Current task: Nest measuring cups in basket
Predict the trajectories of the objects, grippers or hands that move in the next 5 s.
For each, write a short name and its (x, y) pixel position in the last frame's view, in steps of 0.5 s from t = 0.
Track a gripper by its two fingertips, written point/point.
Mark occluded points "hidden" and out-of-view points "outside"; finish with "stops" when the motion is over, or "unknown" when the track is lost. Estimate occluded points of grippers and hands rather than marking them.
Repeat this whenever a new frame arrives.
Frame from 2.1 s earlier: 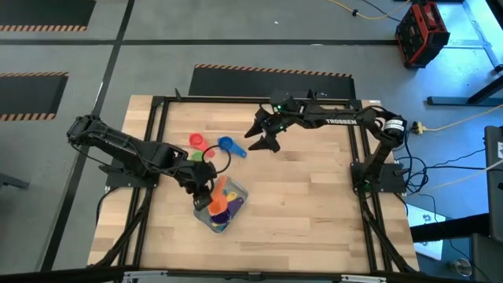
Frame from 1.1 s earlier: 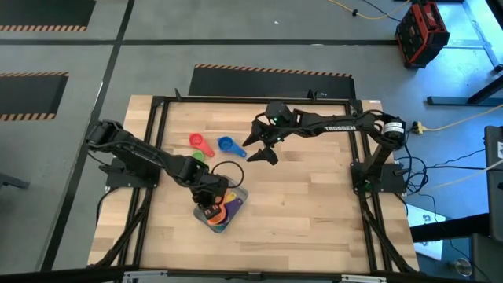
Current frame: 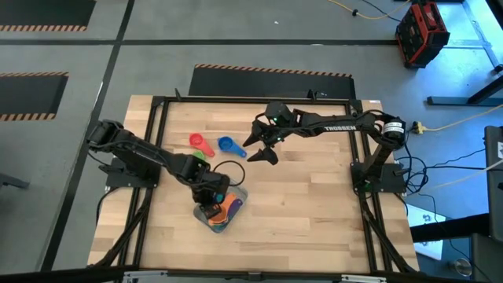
robot's left gripper: (208, 207)/(210, 212) (212, 203)/(214, 207) (232, 155)/(234, 159) (236, 117)/(238, 122) (236, 128)/(237, 133) (233, 137)/(233, 142) (229, 138)/(229, 142) (225, 138)/(225, 143) (224, 142)/(224, 143) (225, 144)/(225, 144) (233, 136)/(233, 137)
robot's right gripper: (247, 161)/(243, 147) (262, 161)/(257, 146) (279, 179)/(271, 162) (273, 182)/(269, 164) stops

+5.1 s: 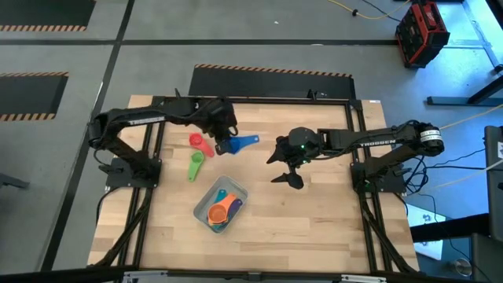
blue measuring cup: (240, 143) (235, 166) (230, 190) (226, 208) (222, 205) stops
robot's left gripper: (231, 139)/(231, 139) (220, 176)/(220, 176) (214, 206)/(214, 206) (211, 207)/(211, 207) (211, 205)/(211, 206) (210, 205)/(212, 207) (210, 200)/(215, 206) (219, 172)/(222, 179) (209, 129)/(210, 136) (200, 123)/(201, 129) (198, 128)/(199, 133)
robot's right gripper: (271, 181)/(267, 164) (272, 181)/(267, 164) (272, 182)/(267, 164) (272, 182)/(267, 164) (272, 182)/(267, 164) (272, 182)/(267, 164) (272, 182)/(267, 164) (272, 182)/(267, 164) (272, 182)/(267, 164) (277, 187)/(271, 168) (290, 176)/(284, 156)

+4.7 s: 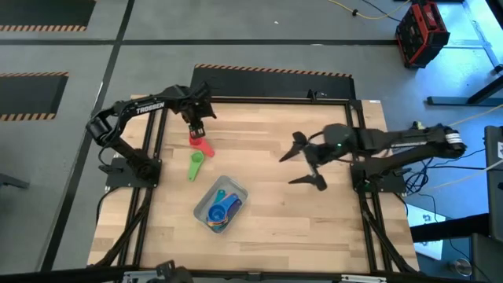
pink measuring cup: (200, 144) (200, 144) (201, 144) (202, 146) (203, 145) (207, 141) (219, 168) (229, 201) (229, 211) (227, 211) (225, 211)
robot's left gripper: (199, 123)/(200, 128) (197, 130)/(198, 136) (197, 133)/(198, 138) (195, 136)/(196, 138) (198, 131)/(198, 132) (199, 132)/(199, 133) (206, 160)/(207, 161) (216, 202)/(217, 202) (213, 216)/(215, 216) (211, 213)/(213, 213) (209, 214)/(211, 214)
robot's right gripper: (287, 183)/(279, 163) (291, 175)/(285, 157) (285, 173)/(281, 155) (283, 171)/(279, 154) (283, 171)/(279, 154) (283, 171)/(279, 154) (283, 172)/(279, 154) (283, 172)/(279, 155) stops

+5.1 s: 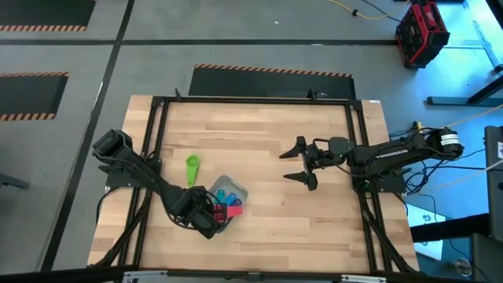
robot's left gripper: (208, 215)/(211, 215) (206, 216)/(212, 216) (232, 215)/(238, 217) (244, 223)/(248, 226) (245, 216)/(249, 220) (239, 216)/(243, 221) (238, 197)/(242, 202) (235, 183)/(239, 187) (208, 150)/(211, 155) (191, 143)/(193, 148) (190, 155)/(192, 159)

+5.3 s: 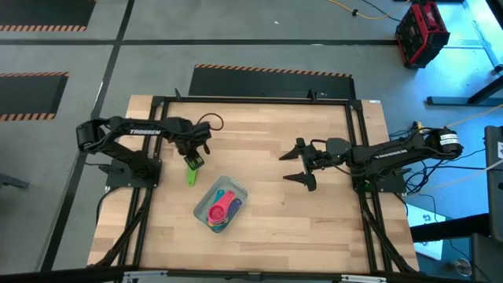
green measuring cup: (193, 168) (193, 168) (194, 168) (218, 148) (247, 127) (261, 134) stops
robot's left gripper: (190, 155)/(193, 160) (189, 156)/(191, 160) (191, 157)/(191, 158) (204, 139)/(204, 139) (241, 117)/(241, 117) (254, 124)/(254, 124) stops
robot's right gripper: (283, 177)/(279, 160) (283, 177)/(279, 160) (283, 177)/(279, 160) (284, 172)/(279, 154) (280, 141)/(285, 126) (278, 149)/(282, 133) (278, 155)/(279, 139) (272, 154)/(274, 140) (272, 154)/(274, 140) (272, 154)/(274, 140) (273, 149)/(273, 145)

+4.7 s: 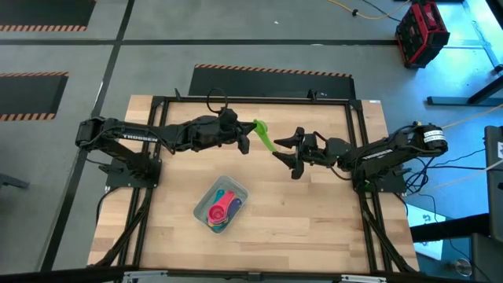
green measuring cup: (264, 134) (264, 132) (266, 135) (268, 139) (274, 152) (279, 173) (275, 183) stops
robot's left gripper: (256, 124)/(256, 124) (256, 123)/(256, 123) (255, 123)/(256, 125) (254, 130)/(257, 135) (252, 135)/(255, 140) (258, 145)/(259, 151) (265, 170)/(265, 176) (268, 175)/(268, 182) (268, 176)/(268, 179) stops
robot's right gripper: (272, 153)/(274, 141) (273, 148)/(273, 146) (273, 147)/(273, 147) (274, 152)/(274, 152) (287, 156)/(287, 156) (295, 177)/(295, 177) (289, 185)/(289, 185) (287, 186)/(287, 186) stops

